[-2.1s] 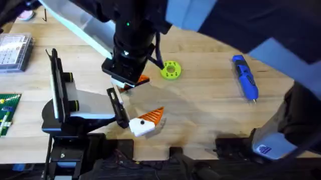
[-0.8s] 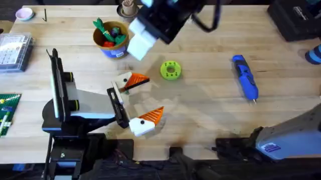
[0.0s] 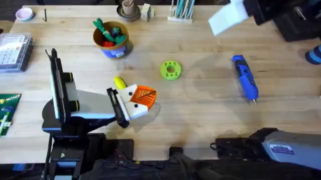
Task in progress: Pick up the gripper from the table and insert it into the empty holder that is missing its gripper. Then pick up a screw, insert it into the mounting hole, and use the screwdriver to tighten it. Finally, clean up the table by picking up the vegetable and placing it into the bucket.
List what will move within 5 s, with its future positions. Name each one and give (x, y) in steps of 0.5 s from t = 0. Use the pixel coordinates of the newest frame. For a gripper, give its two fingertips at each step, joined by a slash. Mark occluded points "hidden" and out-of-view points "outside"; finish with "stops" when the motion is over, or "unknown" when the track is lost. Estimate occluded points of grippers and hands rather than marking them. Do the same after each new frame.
blue electric screwdriver: (245, 78) (245, 78) (245, 78) (245, 78) (245, 78) (245, 78) (245, 76) (244, 75) (244, 76) (246, 72) (250, 57)
right gripper: (216, 26)/(220, 15) (248, 60)/(253, 51) (243, 66)/(253, 55) (239, 69)/(255, 59) (235, 73)/(256, 66) (233, 74)/(255, 68) (231, 72)/(253, 67) (231, 70)/(251, 65) (232, 67)/(247, 63) (237, 61)/(246, 57) (242, 44)/(249, 40)

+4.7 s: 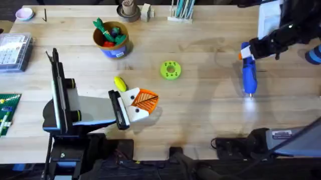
blue electric screwdriver: (248, 69) (252, 48) (234, 33) (205, 48) (196, 35) (167, 23) (146, 29) (126, 40) (118, 46) (117, 49) (117, 45)
right gripper: (239, 57)/(247, 54) (244, 35)/(250, 31) (225, 19)/(232, 14) (195, 35)/(202, 28) (187, 27)/(196, 18) (155, 9)/(165, 3) (131, 18)/(141, 8) (108, 34)/(118, 19) (99, 41)/(108, 25) (98, 44)/(107, 28) (97, 38)/(106, 22)

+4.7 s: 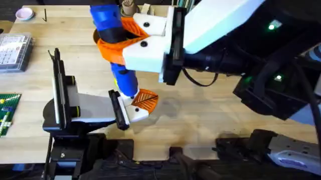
blue electric screwdriver: (116, 51) (117, 41) (117, 31) (171, 32) (206, 40) (209, 52) stops
left gripper: (158, 96)/(159, 97) (158, 96)/(159, 97) (158, 96)/(159, 97) (158, 96)/(159, 97) (158, 96)/(159, 97) (158, 96)/(159, 97) (157, 93)/(159, 99) (154, 88)/(161, 105) (151, 82)/(162, 105) (139, 75)/(157, 99) (95, 67)/(129, 75)
right gripper: (97, 44)/(106, 29) (97, 34)/(106, 17) (96, 24)/(106, 6) (156, 24)/(166, 14) (193, 35)/(203, 29) (193, 51)/(206, 38) (190, 47)/(205, 27) (193, 35)/(195, 17) (192, 36)/(193, 19) (191, 37)/(191, 21) (191, 37)/(191, 21)

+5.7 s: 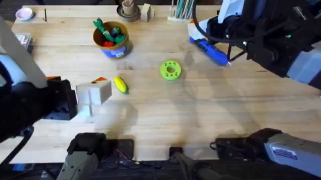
yellow toy corn with green husk: (121, 84) (121, 84) (121, 84) (121, 84) (121, 84) (121, 84) (119, 86) (116, 88) (115, 88) (112, 56) (108, 30)
left gripper: (60, 77)/(104, 78) (68, 80)/(102, 69) (83, 93)/(115, 73) (95, 91)/(125, 71) (101, 92)/(129, 73) (103, 94)/(129, 76) (106, 95)/(127, 81) (111, 93)/(122, 85) (111, 93)/(121, 85) (107, 60)/(118, 53) (102, 34)/(114, 26)

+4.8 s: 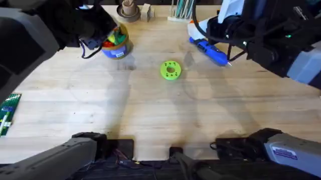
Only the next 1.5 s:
yellow toy corn with green husk: (110, 36) (105, 28) (104, 40) (103, 42)
left gripper: (104, 40)/(116, 33) (99, 33)/(112, 24) (92, 35)/(115, 20) (82, 26)/(112, 10)

